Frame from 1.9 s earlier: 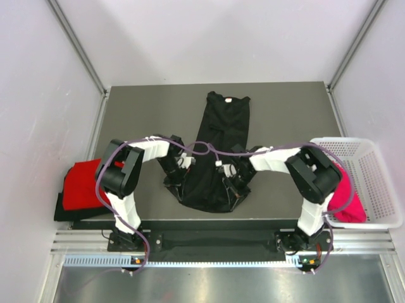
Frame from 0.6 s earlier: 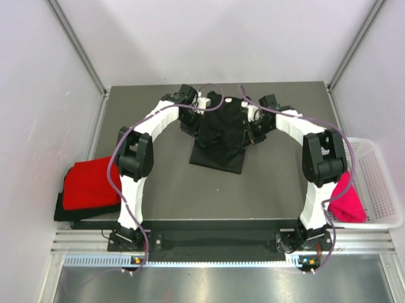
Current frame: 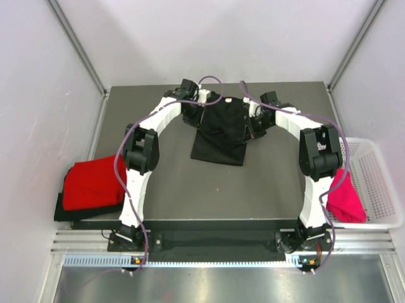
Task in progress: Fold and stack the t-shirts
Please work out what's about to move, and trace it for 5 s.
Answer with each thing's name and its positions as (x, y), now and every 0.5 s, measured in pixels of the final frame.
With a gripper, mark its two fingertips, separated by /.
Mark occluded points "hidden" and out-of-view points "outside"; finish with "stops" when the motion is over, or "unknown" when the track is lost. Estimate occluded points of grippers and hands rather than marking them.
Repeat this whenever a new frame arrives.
black t-shirt: (222, 131) (222, 131) (222, 131) (222, 131) (222, 131) (222, 131) (224, 128) (228, 128) (228, 125) (227, 120) (227, 118)
robot's left gripper: (199, 128)/(199, 128) (184, 125)/(197, 127) (183, 154)/(197, 151) (188, 158)/(199, 155) (192, 159)/(199, 156) (196, 159)/(197, 159) (196, 155)/(196, 155) (203, 145)/(203, 145) (206, 127)/(206, 127) (206, 111)/(206, 111) (192, 99)/(206, 102)
robot's right gripper: (245, 141)/(245, 141) (250, 143)/(255, 143) (244, 158)/(251, 162) (237, 165)/(245, 169) (237, 165)/(241, 169) (238, 167)/(238, 167) (243, 161)/(243, 161) (255, 153)/(255, 153) (253, 132)/(253, 132) (250, 110)/(250, 110) (247, 100)/(252, 102)

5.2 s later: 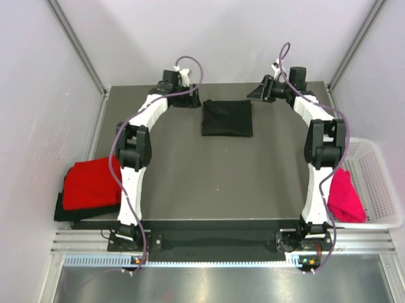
black t-shirt: (227, 118) (227, 118) (227, 118) (227, 120) (217, 140) (195, 168) (161, 172) (136, 169) (121, 170) (112, 172) (105, 176)
robot's left gripper: (187, 106)/(200, 106) (193, 116)/(202, 112) (206, 119)/(213, 115) (212, 121)/(213, 120) (204, 144)/(204, 144) (178, 166)/(178, 166) (153, 161)/(153, 161) (136, 164)/(136, 164) (117, 164)/(117, 164) (97, 160)/(97, 160) (89, 168)/(89, 168)
robot's right gripper: (247, 97)/(252, 98) (241, 109)/(245, 111) (240, 114)/(245, 116) (240, 114)/(245, 116) (248, 105)/(255, 104) (253, 114)/(261, 111) (258, 120)/(268, 114) (258, 126)/(268, 120) (260, 129)/(270, 123) stops

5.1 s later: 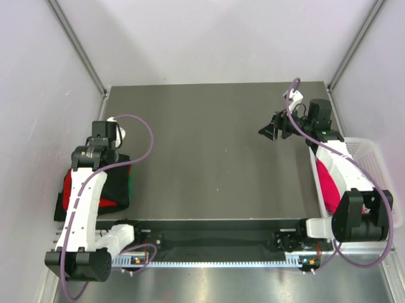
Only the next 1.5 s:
robot's left gripper: (87, 166)/(87, 166) (77, 168)/(77, 168) (50, 131)/(78, 135) (110, 131)/(133, 131)
robot's right gripper: (260, 130)/(270, 125) (260, 131)/(270, 125) (263, 130)/(274, 125) (267, 131)/(284, 126)

